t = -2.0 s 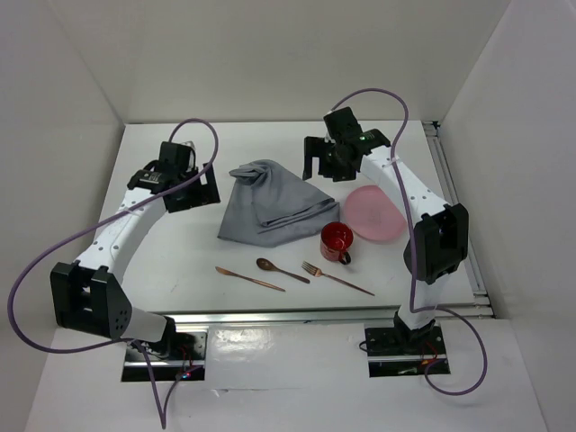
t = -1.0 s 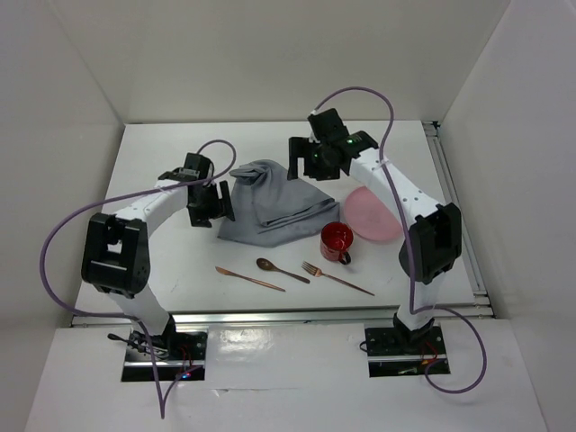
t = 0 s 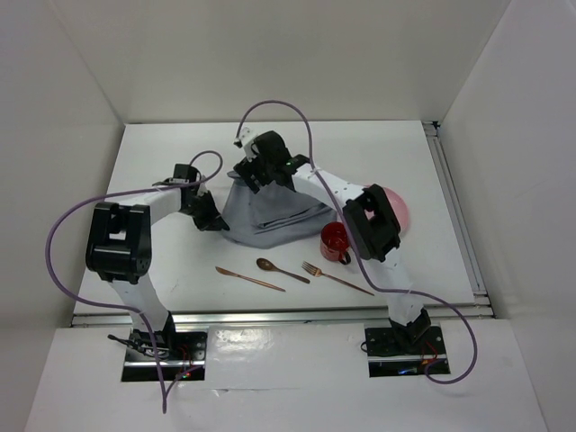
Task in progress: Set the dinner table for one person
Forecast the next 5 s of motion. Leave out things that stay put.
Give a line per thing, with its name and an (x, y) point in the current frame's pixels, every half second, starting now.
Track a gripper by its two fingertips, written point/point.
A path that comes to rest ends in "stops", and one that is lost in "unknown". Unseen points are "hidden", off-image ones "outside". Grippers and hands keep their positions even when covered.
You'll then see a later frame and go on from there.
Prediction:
grey cloth placemat: (276, 206) (276, 205) (276, 205) (269, 201) (244, 177) (243, 144) (264, 155) (264, 130) (262, 140) (259, 181) (262, 201)
robot's left gripper: (227, 228)/(227, 228) (229, 219)/(229, 219) (225, 212)/(225, 212) (221, 206)/(221, 206) (199, 160)/(199, 160) (178, 130)/(178, 130) (183, 112)/(183, 112) (194, 100)/(194, 100) (161, 93)/(161, 93) (178, 126)/(178, 126) (186, 164)/(206, 153)
robot's right gripper: (248, 184)/(265, 167) (235, 172)/(250, 157) (234, 175)/(244, 165) (239, 159)/(239, 159) (266, 109)/(266, 109) (304, 93)/(304, 93) (342, 88)/(342, 88) (338, 92)/(338, 92) (357, 85)/(357, 85) (337, 113)/(337, 113) (313, 142)/(330, 145)

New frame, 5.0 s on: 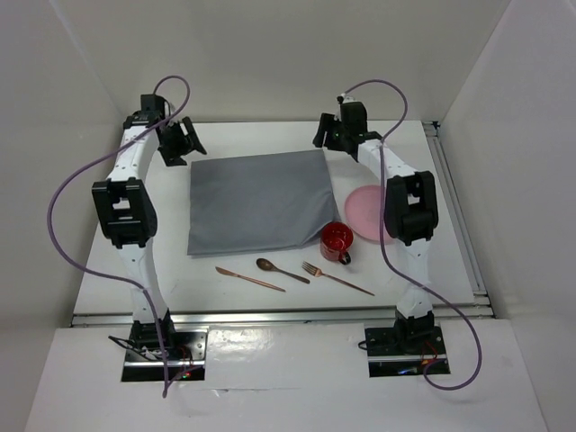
red mug: (337, 242) (337, 242) (337, 242) (337, 242) (337, 242) (337, 242) (337, 242) (345, 226) (330, 177) (317, 164) (323, 161)
robot's left gripper: (187, 163)/(205, 153) (207, 194)/(207, 194) (213, 187)/(213, 187) (216, 184)/(216, 184) (209, 173)/(222, 168) (191, 177)/(208, 172) (198, 193)/(214, 189) (202, 191)/(217, 187) (201, 199)/(216, 195) (203, 211)/(218, 206) (203, 213)/(219, 208)
robot's right gripper: (314, 142)/(328, 144) (310, 171)/(310, 171) (318, 185)/(318, 185) (323, 188)/(323, 188) (321, 166)/(325, 167) (342, 202)/(365, 210) (345, 240)/(353, 242) (360, 226)/(362, 227) (336, 158)/(337, 159) (330, 164)/(332, 164) (323, 158)/(343, 164)

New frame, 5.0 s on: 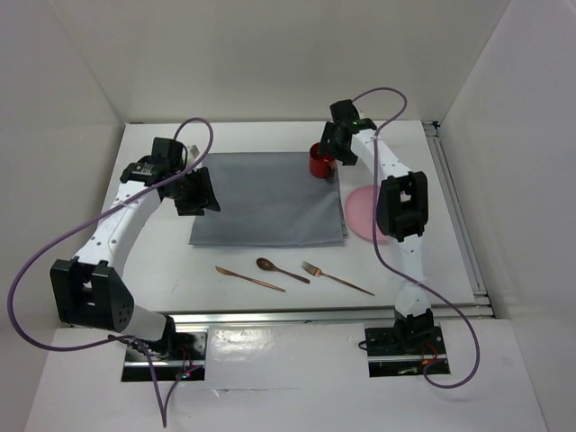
pink plate: (376, 213) (376, 213) (376, 213) (382, 205) (318, 164) (269, 189) (265, 193) stops
robot's left gripper: (204, 213)/(219, 208) (206, 214)/(229, 211) (211, 225)/(234, 223) (213, 226)/(236, 224) (193, 222)/(222, 215) (184, 223)/(213, 213) (186, 229)/(215, 220) (216, 276)/(234, 268) (252, 284)/(268, 273) (259, 287)/(268, 279) (262, 287)/(262, 287)
robot's right gripper: (323, 157)/(344, 163) (388, 180)/(406, 195) (388, 229)/(400, 246) (398, 230)/(398, 230) (342, 178)/(342, 178) (297, 197)/(298, 197) (282, 198)/(296, 203) (307, 180)/(325, 185) (328, 186)/(346, 191) (344, 185)/(362, 191) (345, 191)/(363, 197)

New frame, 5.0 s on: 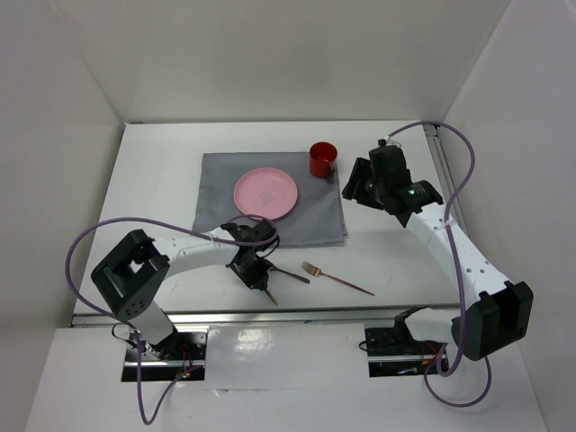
copper knife: (255, 279) (234, 258) (223, 213) (280, 208) (312, 206) stops
brown wooden spoon: (282, 270) (282, 270) (282, 270) (282, 270) (282, 270) (282, 270) (282, 270) (282, 270) (282, 270) (282, 270) (286, 248)
robot's left gripper: (262, 287)/(262, 287) (238, 270)/(238, 270) (222, 223)/(222, 223) (276, 210)/(276, 210) (312, 220)/(312, 220) (315, 219)/(316, 218) (306, 221)/(320, 218) (256, 193)/(272, 189) (203, 199)/(219, 192) (180, 194)/(196, 185) (176, 193)/(191, 184)
robot's right gripper: (345, 191)/(363, 197) (346, 191)/(363, 197) (348, 196)/(366, 201) (351, 201)/(369, 207) (356, 204)/(375, 210) (361, 206)/(380, 212) (360, 208)/(379, 214) (298, 257)/(314, 250) (272, 273)/(284, 261) (276, 275)/(282, 269) (277, 272)/(278, 272)

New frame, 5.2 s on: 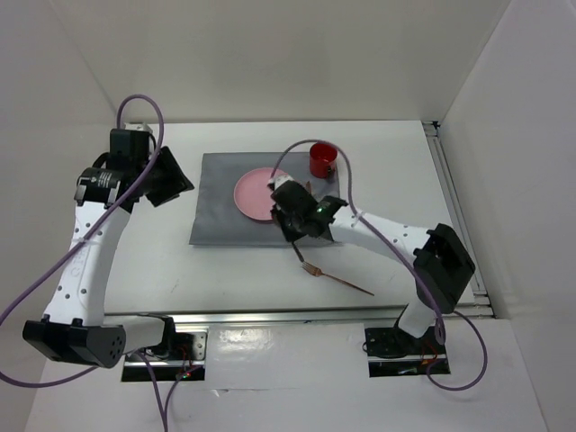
brown wooden spoon: (288, 236) (307, 219) (311, 216) (311, 216) (311, 216) (311, 216) (311, 216) (311, 216) (311, 216) (311, 216) hidden
copper fork: (337, 278) (337, 278) (337, 278) (337, 278) (337, 278) (337, 278) (334, 275) (314, 249) (294, 224) (235, 205) (212, 199)
robot's left gripper: (177, 194)/(192, 185) (206, 234)/(220, 226) (214, 232)/(229, 225) (219, 230)/(233, 224) (218, 229)/(233, 223) (218, 229)/(232, 223) (217, 230)/(232, 224) (216, 230)/(231, 223) (192, 187)/(208, 179) (175, 178)/(190, 169) (174, 192)/(189, 183)
robot's right gripper: (286, 234)/(287, 233) (309, 215)/(312, 214) (330, 217)/(342, 216) (326, 256)/(339, 250) (311, 256)/(323, 244) (324, 273)/(334, 260) (331, 280)/(338, 269) (337, 277)/(338, 276) (301, 235)/(302, 234) (220, 202)/(221, 202) (209, 197)/(210, 197)

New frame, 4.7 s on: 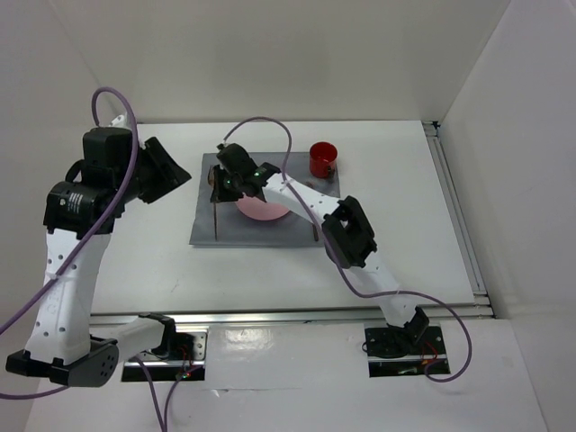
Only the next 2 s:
robot's left gripper: (173, 183)/(189, 174) (174, 195)/(189, 186) (175, 197)/(190, 188) (163, 187)/(184, 177) (160, 186)/(183, 175)
robot's right gripper: (213, 200)/(214, 200) (210, 194)/(211, 195) (211, 185)/(224, 186) (219, 158)/(247, 158) (377, 207)/(408, 220)

